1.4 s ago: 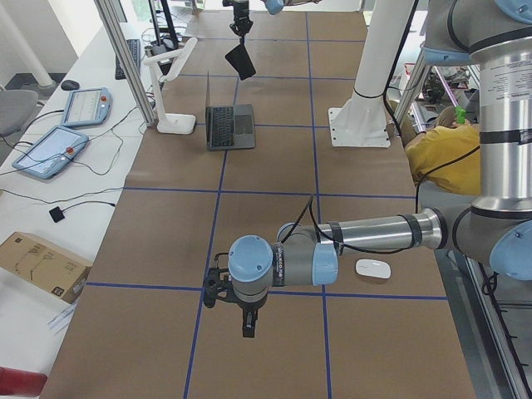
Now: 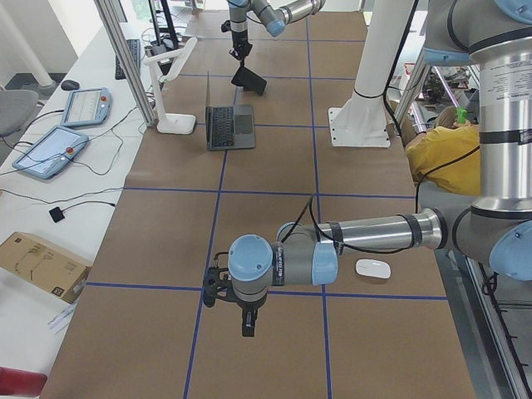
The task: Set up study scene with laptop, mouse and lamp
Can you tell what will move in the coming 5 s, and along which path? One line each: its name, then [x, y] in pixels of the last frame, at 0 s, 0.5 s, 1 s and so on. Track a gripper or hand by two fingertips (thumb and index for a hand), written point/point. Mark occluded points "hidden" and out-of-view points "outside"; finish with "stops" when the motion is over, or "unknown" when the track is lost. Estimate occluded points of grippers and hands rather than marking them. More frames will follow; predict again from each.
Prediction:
black mouse pad: [249, 81] [248, 84] [247, 87] [246, 90] [246, 91] [244, 88] [245, 89] stops
robot's right gripper: [243, 66]/[243, 66] [233, 74]/[233, 74] [230, 80]/[230, 80] [232, 87]/[232, 87] [231, 85]/[231, 85] [229, 79]/[229, 79] [230, 84]/[230, 84] [234, 93]/[234, 93] [230, 92]/[237, 92] [225, 86]/[239, 83] [229, 76]/[237, 67]

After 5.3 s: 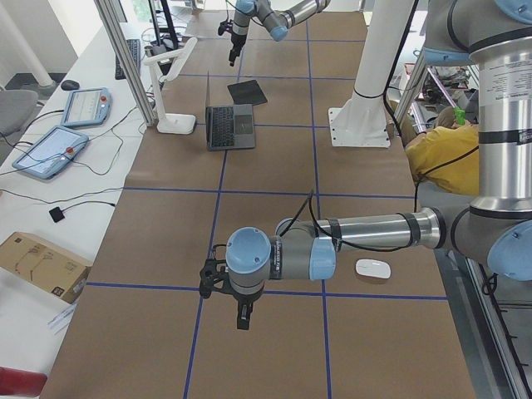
robot's left gripper: [244, 319]/[249, 286] [231, 284]/[240, 254] [248, 280]/[255, 251] [270, 262]/[275, 235] [306, 255]/[307, 230] [332, 264]/[334, 240] [346, 270]/[348, 245] [354, 276]/[356, 251] [359, 280]/[360, 255] [359, 268]/[358, 244] [370, 263]/[369, 241]
robot's right gripper: [232, 66]/[238, 57] [238, 46]/[239, 36] [246, 36]/[245, 27] [247, 35]/[246, 26] [247, 35]/[246, 26] [249, 34]/[247, 24] [260, 23]/[258, 15] [276, 16]/[274, 8] stops

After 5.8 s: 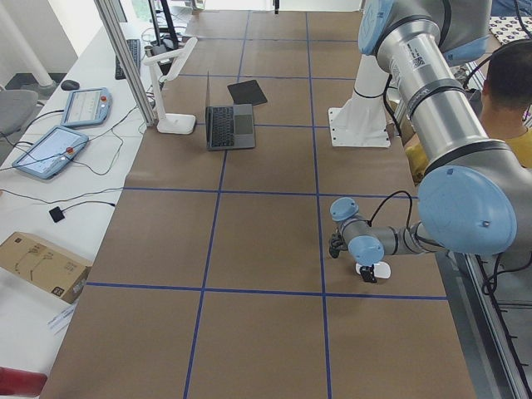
white computer mouse: [372, 268] [372, 268] [374, 265] [375, 261] [376, 257] [372, 238] [353, 213] [332, 185] [313, 156] [295, 129] [281, 111]
robot's left gripper: [374, 281]/[376, 260] [373, 289]/[376, 266] [373, 287]/[376, 266] [374, 282]/[376, 267] [377, 267]/[378, 252] [373, 246]/[373, 231] [355, 219]/[354, 205] [335, 196]/[335, 184] [314, 166]/[314, 155] [296, 135]/[296, 126] [282, 116]/[282, 107]

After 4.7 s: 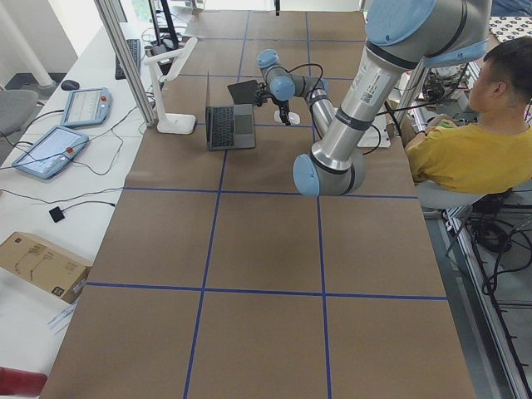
white computer mouse: [287, 117] [275, 106] [264, 94] [254, 86] [247, 86] [250, 87] [253, 88] [252, 91] [251, 94] [251, 96] hidden
human hand: [445, 121]/[447, 116] [443, 121]/[446, 116] [442, 121]/[444, 116] [441, 121]/[443, 116] [441, 121]/[444, 116] [440, 124]/[441, 119] [439, 126]/[439, 123] [441, 124]/[442, 120] [443, 123]/[446, 118] stops
robot's left gripper: [288, 126]/[289, 116] [276, 107]/[276, 99] [264, 99]/[263, 92] [256, 91]/[255, 83] [249, 93]/[248, 86] [251, 93]/[250, 85] [254, 95]/[253, 87] [254, 97]/[253, 87] [254, 96]/[252, 85] stops

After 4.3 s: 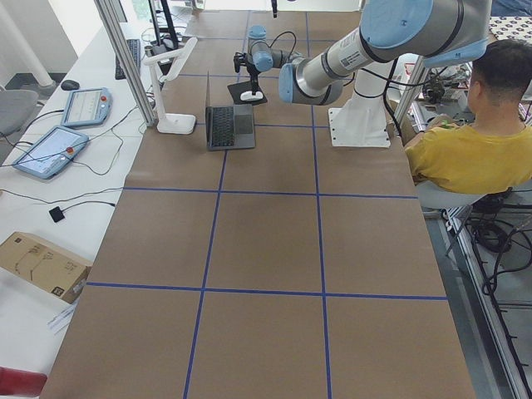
robot's left gripper: [254, 95]/[252, 84] [253, 94]/[252, 81] [253, 106]/[254, 92] [240, 140]/[246, 124] [222, 198]/[234, 180] [222, 259]/[236, 236] [231, 310]/[246, 281] [237, 317]/[246, 285] [238, 309]/[245, 277] stops
robot's right gripper: [276, 18]/[275, 10] [276, 18]/[275, 10] [276, 19]/[275, 11] [276, 18]/[275, 10] [273, 14]/[272, 6] [271, 4]/outside stops

